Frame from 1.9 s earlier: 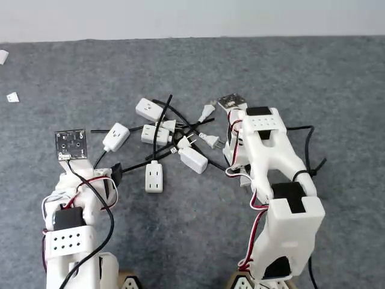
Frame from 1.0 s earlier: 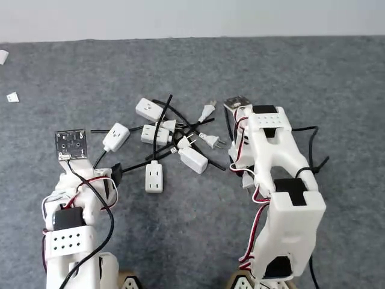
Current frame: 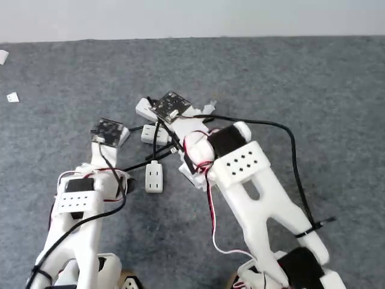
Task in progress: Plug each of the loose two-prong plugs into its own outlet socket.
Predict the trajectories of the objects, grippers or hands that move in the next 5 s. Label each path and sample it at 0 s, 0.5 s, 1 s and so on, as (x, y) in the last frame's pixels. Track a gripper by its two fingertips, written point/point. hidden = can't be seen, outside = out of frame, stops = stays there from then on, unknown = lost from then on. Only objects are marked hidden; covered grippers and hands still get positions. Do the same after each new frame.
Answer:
left gripper: (105, 176)/(132, 181) (111, 181)/(138, 190) (114, 184)/(140, 196) (106, 178)/(132, 186) (98, 173)/(124, 175) (87, 167)/(114, 163) (84, 167)/(111, 160) stops
right gripper: (173, 143)/(183, 137) (167, 143)/(177, 135) (155, 165)/(165, 157) (155, 160)/(169, 151) (155, 156)/(173, 146) (154, 153)/(178, 141) (151, 162)/(176, 150) (149, 170)/(174, 157) (149, 170)/(174, 157) (148, 172)/(172, 160) (147, 175)/(169, 163)

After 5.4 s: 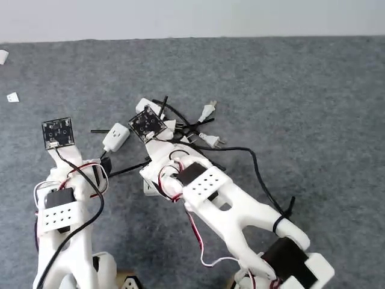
white outlet socket with black cord: (152, 180) (154, 182) (156, 183) (153, 185) (147, 190) (144, 197) (141, 203) (142, 202) (142, 196) (146, 197) (150, 197)
left gripper: (82, 167)/(109, 158) (82, 167)/(109, 158) (82, 167)/(109, 158) (81, 167)/(108, 158) (76, 168)/(102, 157) (66, 169)/(91, 154) (59, 170)/(83, 151) stops
right gripper: (146, 177)/(166, 166) (146, 179)/(165, 171) (146, 181)/(164, 175) (143, 183)/(162, 178) (138, 187)/(157, 185) (134, 192)/(153, 191) (131, 196)/(151, 196) (132, 196)/(151, 195) (132, 190)/(151, 191) (136, 191)/(155, 192) (140, 192)/(159, 193)

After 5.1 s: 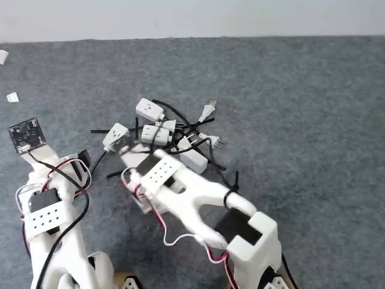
left gripper: (61, 169)/(85, 151) (67, 165)/(92, 151) (79, 162)/(105, 154) (87, 161)/(114, 156) (92, 162)/(119, 158) (97, 163)/(124, 161) (114, 155)/(141, 155) (152, 147)/(180, 150) (178, 152)/(205, 156) (181, 156)/(208, 159) (182, 157)/(209, 159)
right gripper: (141, 192)/(160, 193) (203, 148)/(220, 153) (301, 136)/(318, 142) outside outside outside outside outside outside outside outside

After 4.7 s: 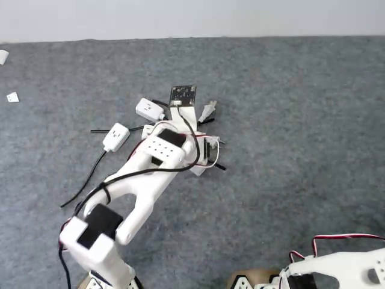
white outlet socket with black cord: (192, 161) (191, 162) (190, 163) (187, 165) (176, 169) (171, 171) (168, 172) (167, 170) (161, 170) (159, 169) (163, 164)
white two-prong plug with black cord: (208, 111) (208, 112) (208, 112) (209, 113) (209, 114) (209, 114) (209, 114) (209, 114) (211, 116) (211, 116) (211, 127)
white two-prong plug with black cord: (211, 140) (211, 140) (212, 141) (212, 141) (213, 142) (213, 142) (213, 142) (213, 142) (214, 143) (214, 143) (221, 149)
left gripper: (182, 158)/(209, 160) (182, 156)/(209, 158) (183, 155)/(209, 157) (182, 155)/(207, 158) (173, 163)/(198, 164) (165, 167)/(189, 169) (156, 170)/(180, 172) (156, 161)/(179, 166) (150, 175)/(171, 185) (150, 173)/(166, 181) (153, 169)/(171, 176)

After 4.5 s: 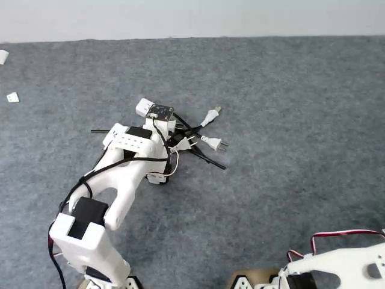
white outlet socket with black cord: (159, 169) (163, 164) (167, 159) (171, 168) (174, 190) hidden hidden hidden hidden (165, 184) (163, 187)
white two-prong plug with black cord: (211, 116) (211, 127) (212, 137) (213, 143) stops
white two-prong plug with black cord: (214, 143) (221, 149) (228, 155) (232, 158) stops
left gripper: (150, 173)/(166, 181) (153, 169)/(171, 176) (156, 166)/(177, 171) (159, 174)/(185, 179) (162, 188)/(193, 193) (164, 180)/(189, 183) (165, 185)/(186, 191) (168, 189)/(188, 197) (162, 184)/(181, 188) (155, 180)/(173, 184) (154, 177)/(173, 183)

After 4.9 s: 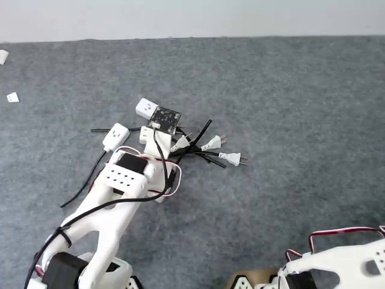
left gripper: (155, 176)/(173, 182) (153, 180)/(171, 188) (151, 184)/(169, 194) (150, 187)/(167, 199) (154, 187)/(171, 194) (157, 187)/(176, 191) (157, 188)/(176, 191) (156, 190)/(176, 193) (152, 190)/(172, 194) (143, 190)/(160, 193) (132, 190)/(149, 192)

